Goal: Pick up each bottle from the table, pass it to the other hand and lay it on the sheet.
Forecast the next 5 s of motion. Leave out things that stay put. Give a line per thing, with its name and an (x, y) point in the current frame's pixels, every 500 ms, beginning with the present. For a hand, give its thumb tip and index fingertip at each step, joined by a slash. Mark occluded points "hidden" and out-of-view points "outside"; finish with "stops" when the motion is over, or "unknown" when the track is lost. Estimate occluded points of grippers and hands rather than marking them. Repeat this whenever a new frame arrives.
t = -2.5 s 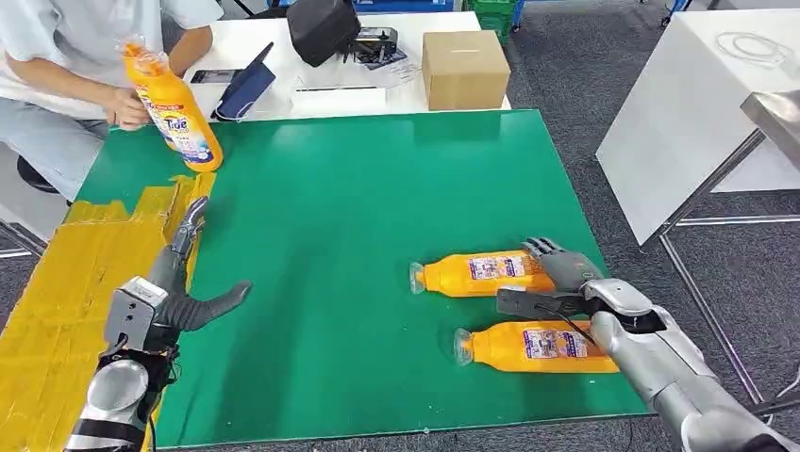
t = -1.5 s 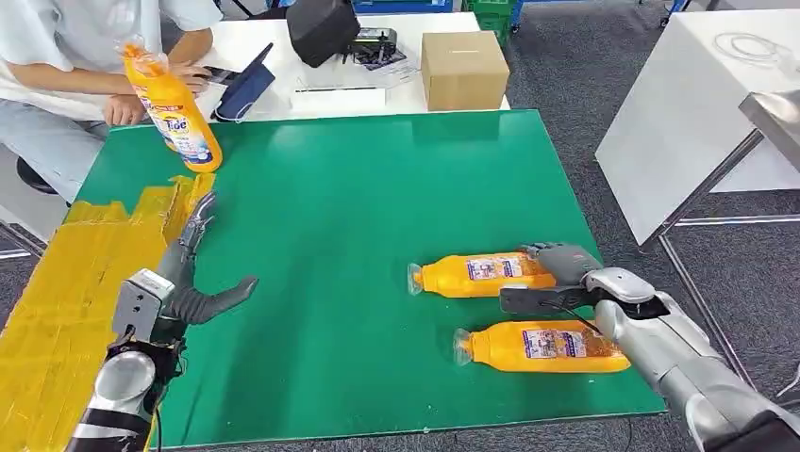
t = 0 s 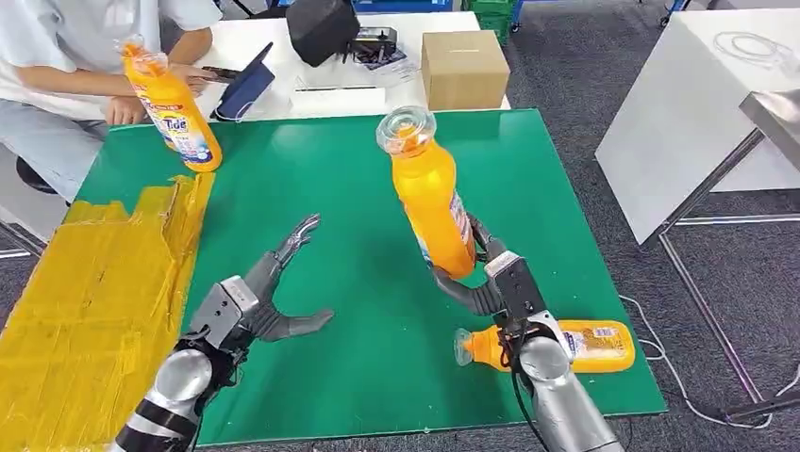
orange detergent bottle: (431, 200) (377, 217) (324, 240) (310, 252) (308, 257) (305, 256) (281, 248) (236, 245) (157, 276) (131, 313) (117, 332)
left robot hand: (332, 313)/(319, 216) (326, 293)/(312, 208) (323, 280)/(307, 201) (325, 278)/(315, 199) (327, 278)/(322, 206) (327, 276)/(321, 213) (297, 271)/(292, 210) (248, 273)/(247, 215) (196, 291)/(196, 240) (173, 321)/(177, 273) (169, 337)/(172, 287)
right robot hand: (432, 268)/(460, 217) (380, 298)/(403, 242) (340, 320)/(359, 259) (333, 328)/(348, 266) (333, 330)/(346, 270) (336, 327)/(349, 264) (358, 318)/(376, 235) (384, 310)/(413, 213) (408, 302)/(447, 204) (413, 296)/(450, 198) (415, 292)/(451, 195)

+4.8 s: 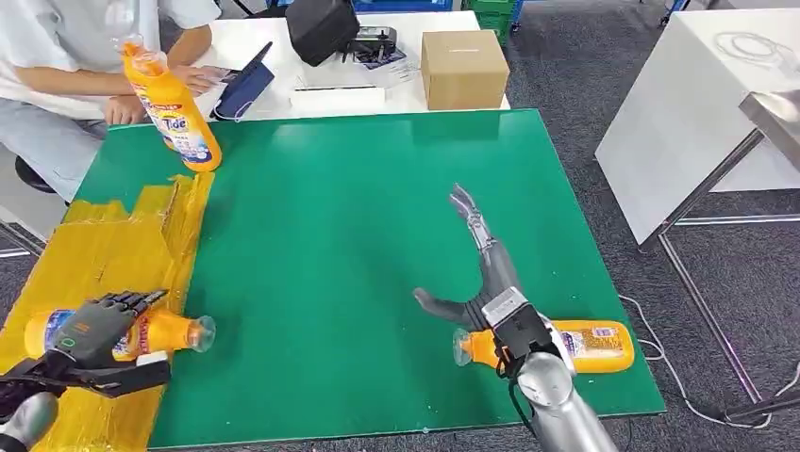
orange detergent bottle: (115, 335) (119, 329) (123, 323) (126, 318) (126, 318) (126, 318) (126, 318) (126, 318) (126, 315) (95, 258) (70, 159)
orange detergent bottle: (549, 347) (549, 347) (549, 347) (549, 347) (549, 347) (549, 347) (549, 346) (550, 340) (550, 338) (549, 336) (524, 316)
left robot hand: (160, 340)/(166, 292) (181, 332)/(180, 280) (203, 325)/(194, 268) (224, 327)/(205, 260) (244, 356)/(205, 264) (260, 354)/(210, 255) (264, 348)/(216, 251) (266, 344)/(220, 248) (268, 343)/(224, 248) (271, 342)/(230, 248) (284, 348)/(253, 253)
right robot hand: (415, 292)/(451, 195) (415, 292)/(451, 197) (416, 292)/(450, 198) (419, 301)/(447, 211) (439, 342)/(438, 261) (476, 366)/(465, 293) (522, 370)/(515, 299) (538, 365)/(534, 296) (549, 363)/(548, 297) (555, 360)/(557, 302) (539, 344)/(542, 290)
human hand on the left: (204, 71)/(225, 75) (202, 75)/(220, 81) (199, 79)/(214, 87) (201, 82)/(214, 91) (215, 77)/(229, 85) (214, 69)/(232, 78) (193, 69)/(206, 88) (112, 125)/(118, 145) (85, 210)/(67, 243) (90, 224)/(59, 259) (92, 149)/(83, 170)

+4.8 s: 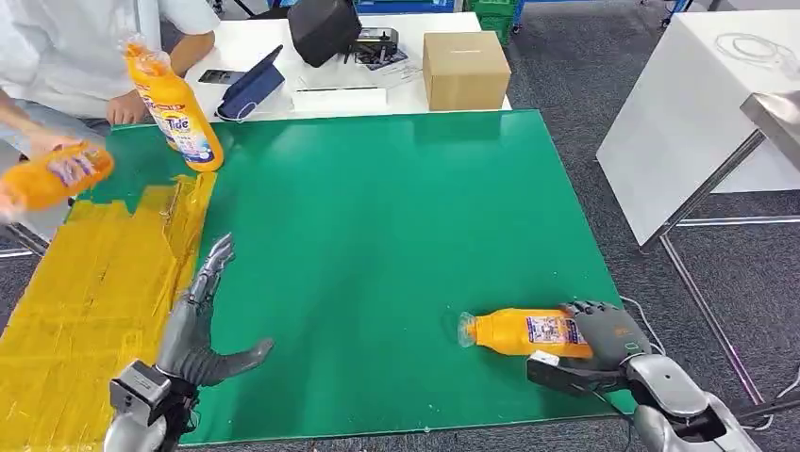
orange detergent bottle: (50, 179) (100, 129) (121, 97) (134, 89) stops
orange detergent bottle: (548, 333) (488, 290) (452, 253) (385, 257) (331, 268) (307, 270) (302, 269) (278, 259) (226, 256) (171, 290) (128, 322)
left robot hand: (271, 341)/(232, 248) (304, 360)/(284, 260) (330, 363)/(324, 253) (334, 345)/(322, 242) (336, 322)/(324, 231) (333, 309)/(328, 234) (329, 304)/(329, 242) (309, 289)/(286, 234) (258, 281)/(217, 234) (202, 313)/(198, 267) (160, 345)/(179, 300)
right robot hand: (558, 357)/(561, 306) (510, 325)/(512, 266) (472, 295)/(485, 236) (400, 303)/(414, 247) (353, 319)/(363, 260) (329, 325)/(341, 265) (322, 324)/(341, 266) (337, 316)/(364, 244) (380, 300)/(420, 209) (421, 296)/(475, 207) (442, 291)/(505, 204)
human hand on the left: (81, 145)/(60, 162) (108, 156)/(118, 181) (129, 129)/(138, 151) (141, 122)/(154, 141) (184, 82)/(202, 96) (203, 67)/(219, 78) stops

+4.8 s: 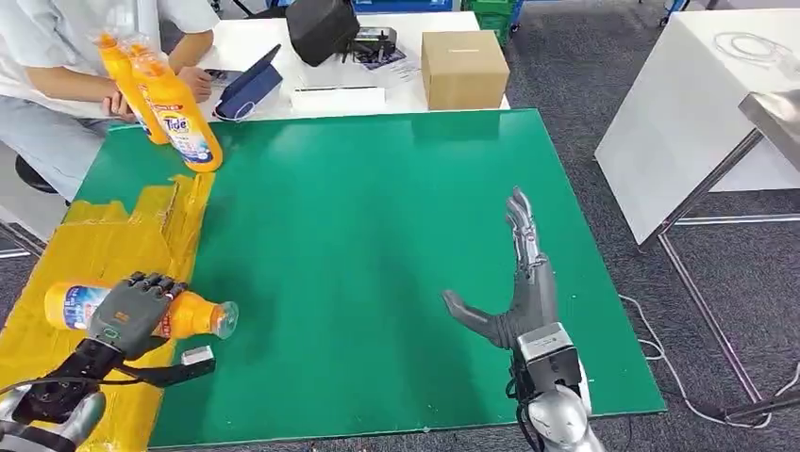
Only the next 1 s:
orange detergent bottle: (138, 311) (148, 306) (164, 295)
left robot hand: (169, 332)/(186, 287) (164, 339)/(184, 285) (186, 330)/(193, 266)

